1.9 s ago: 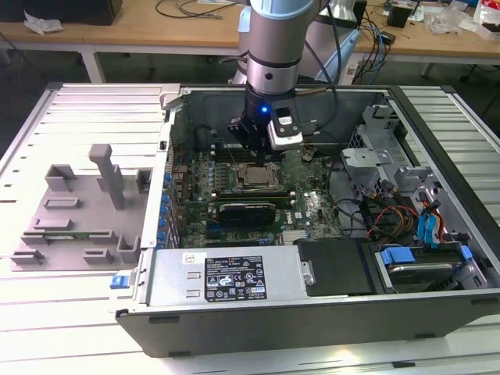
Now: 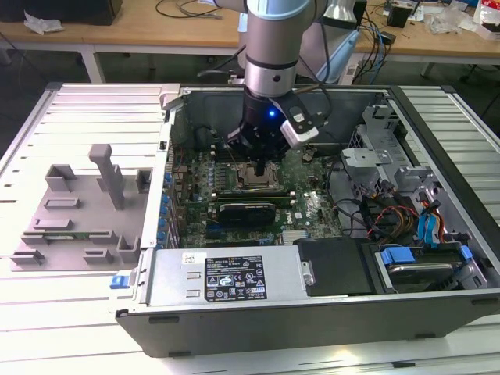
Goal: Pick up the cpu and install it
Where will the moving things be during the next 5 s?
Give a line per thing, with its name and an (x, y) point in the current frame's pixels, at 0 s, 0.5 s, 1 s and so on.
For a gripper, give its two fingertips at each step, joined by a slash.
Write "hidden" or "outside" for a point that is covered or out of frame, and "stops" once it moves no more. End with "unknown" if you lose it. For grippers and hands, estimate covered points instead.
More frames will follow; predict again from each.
metal CPU socket locking lever: (266, 180) (266, 180) (265, 180) (265, 180) (263, 181) (261, 182) (260, 184) stops
gripper: (260, 174)/(259, 174) (261, 174)/(260, 174) (258, 175)/(258, 175) (257, 175)/(257, 175) (253, 175)/(253, 175) (249, 176)/(248, 176) (247, 177)/(247, 177) (244, 178)/(244, 178) stops

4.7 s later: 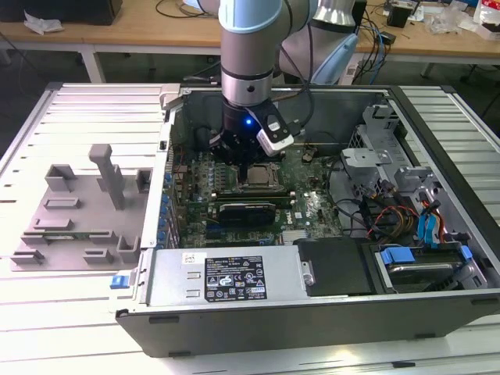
gripper: (243, 178)/(243, 178) (243, 179)/(243, 179) (243, 179)/(243, 179) (243, 180)/(242, 180) (243, 180)/(242, 180) (243, 178)/(242, 178) (243, 174)/(243, 174) (243, 170)/(243, 170) (248, 170)/(248, 170) (259, 169)/(259, 170) (259, 166)/(259, 166)

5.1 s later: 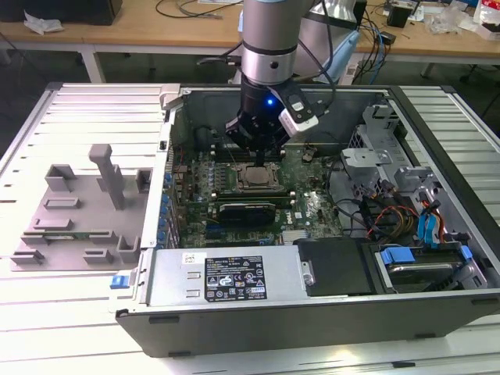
gripper: (259, 165)/(259, 165) (259, 165)/(259, 165) (259, 165)/(259, 165) (259, 164)/(259, 164) (260, 159)/(260, 159) (250, 159)/(250, 159) (243, 160)/(243, 160) (238, 160)/(238, 160) (228, 160)/(228, 160) (225, 156)/(224, 156) (221, 154)/(220, 154)

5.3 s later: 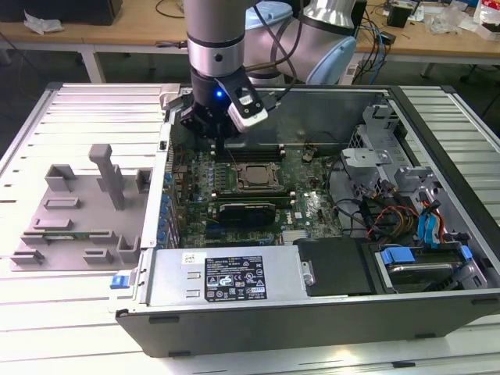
metal CPU socket retention lever: (230, 154) (230, 154) (230, 154) (230, 154) (231, 154) (236, 155) (241, 156) (247, 156) (252, 157) stops
gripper: (221, 152)/(221, 152) (218, 151)/(218, 151) (217, 145)/(217, 145) (217, 144)/(217, 144) (221, 144)/(220, 144) (232, 144)/(232, 144) (241, 145)/(241, 145) (241, 145)/(241, 146) (241, 147)/(241, 147) (242, 149)/(242, 149) (245, 151)/(244, 151)

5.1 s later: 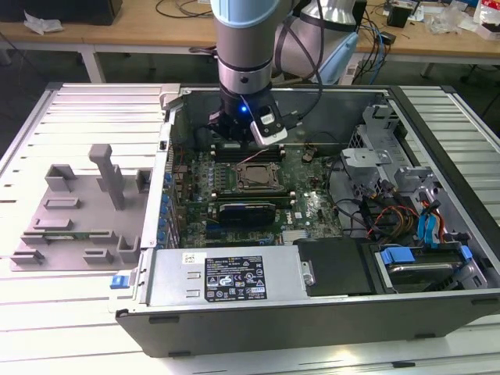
gripper: (245, 152)/(245, 152) (248, 153)/(248, 153) (250, 153)/(249, 153) (253, 154)/(252, 154) (254, 154)/(254, 154) (254, 152)/(254, 152) (254, 154)/(254, 154) (254, 154)/(254, 154) (256, 154)/(255, 154) (258, 157)/(257, 157) (258, 158)/(258, 158)

